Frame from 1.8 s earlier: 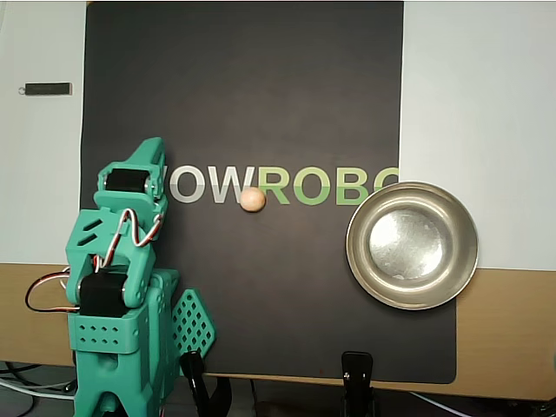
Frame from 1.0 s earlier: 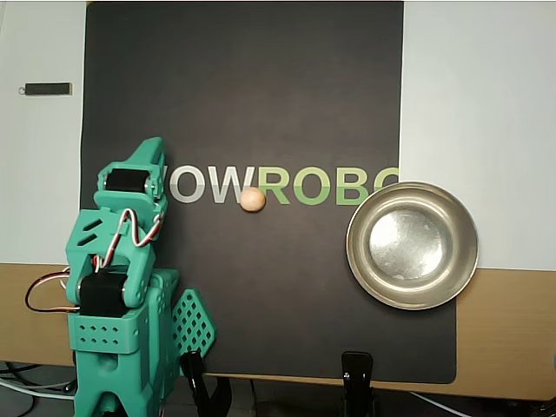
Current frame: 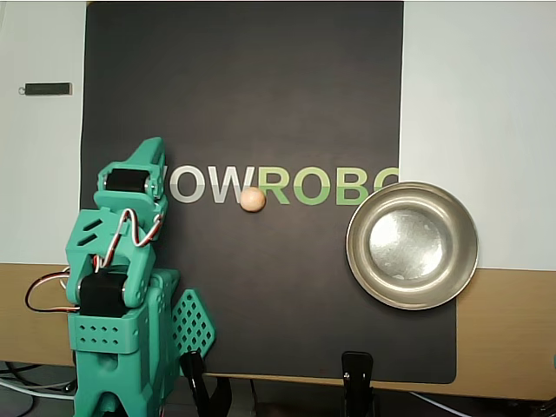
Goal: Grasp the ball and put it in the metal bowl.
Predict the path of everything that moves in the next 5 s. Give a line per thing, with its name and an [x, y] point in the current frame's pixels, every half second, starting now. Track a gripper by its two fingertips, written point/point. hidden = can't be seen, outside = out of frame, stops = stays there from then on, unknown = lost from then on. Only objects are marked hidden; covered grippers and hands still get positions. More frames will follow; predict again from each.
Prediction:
green robot gripper: [151, 141]/[159, 139] [151, 141]/[159, 139] [151, 141]/[159, 139] [149, 141]/[157, 139] [149, 141]/[158, 140] [145, 160]/[155, 159] [132, 175]/[141, 175] [129, 169]/[137, 169] [143, 169]/[152, 170] [147, 165]/[180, 170] [163, 174]/[197, 185]

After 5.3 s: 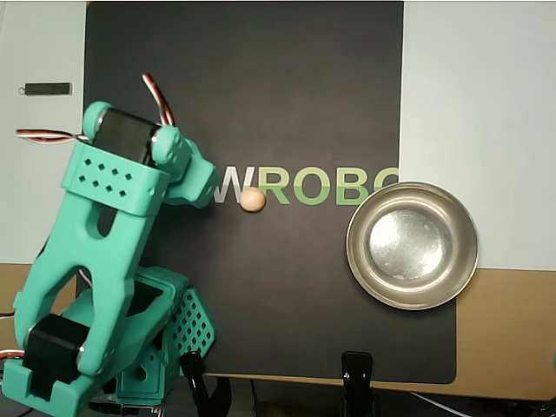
green robot gripper: [172, 180]/[208, 195] [186, 186]/[220, 204] [200, 193]/[233, 213] [209, 197]/[241, 218] [209, 197]/[242, 219] [210, 197]/[242, 219] [215, 196]/[247, 219] [221, 188]/[253, 212] [222, 194]/[253, 219] [229, 200]/[258, 227] [240, 199]/[267, 227]

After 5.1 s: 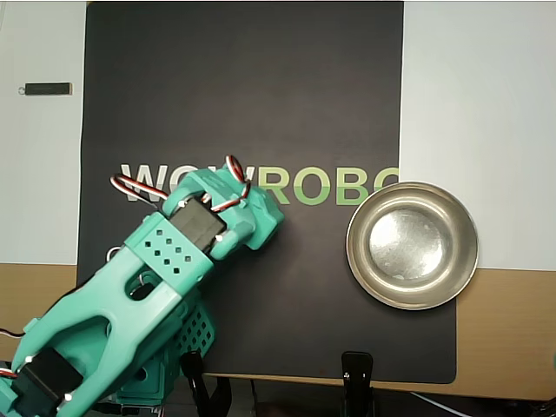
green robot gripper: [242, 199]/[269, 227] [236, 199]/[264, 227] [235, 195]/[262, 223] [232, 195]/[260, 222] [240, 190]/[267, 216] [241, 189]/[268, 215] [242, 188]/[269, 214] [244, 187]/[270, 212] [244, 186]/[270, 211] [242, 190]/[266, 212] [242, 191]/[263, 211]

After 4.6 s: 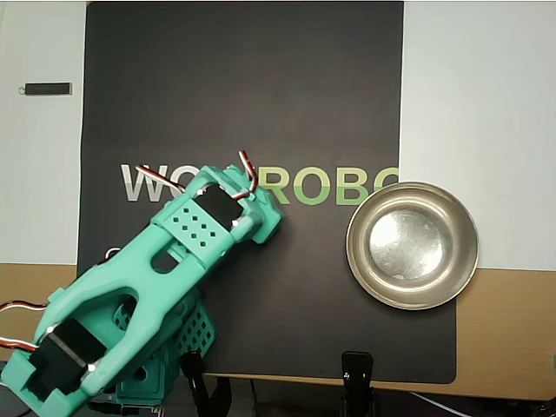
green robot gripper: [242, 191]/[265, 213] [242, 191]/[263, 210] [242, 191]/[261, 208] [242, 191]/[261, 208] [243, 193]/[262, 210] [246, 197]/[265, 215] [249, 202]/[267, 220] [260, 201]/[278, 221] [272, 198]/[275, 223] [279, 199]/[269, 223] [301, 207]/[288, 229]

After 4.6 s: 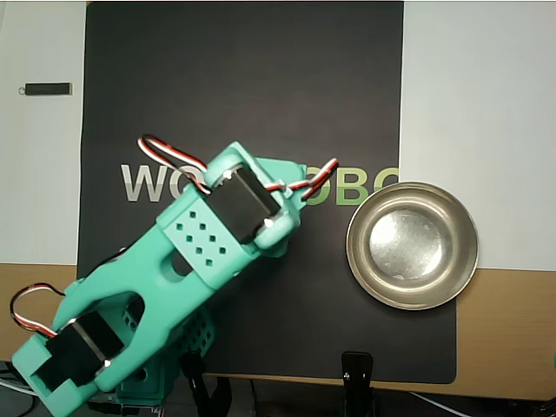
green robot gripper: [280, 199]/[268, 223] [307, 209]/[292, 231] [334, 219]/[316, 239] [360, 228]/[340, 246] [383, 232]/[363, 248] [406, 236]/[385, 251] [415, 238]/[394, 252] [415, 238]/[391, 255] [415, 238]/[385, 259] stops

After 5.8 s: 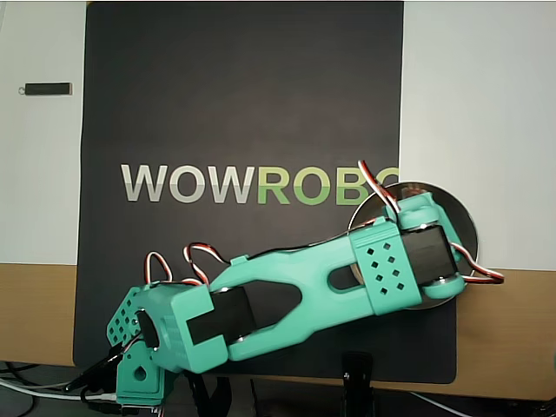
green robot gripper: [415, 238]/[385, 259] [400, 214]/[370, 238] [339, 160]/[317, 191] [241, 124]/[231, 159] [170, 112]/[171, 144] [148, 109]/[150, 129] [139, 110]/[141, 117] [145, 121]/[147, 122] [150, 129]/[152, 124] [151, 132]/[153, 127] [154, 141]/[156, 136]

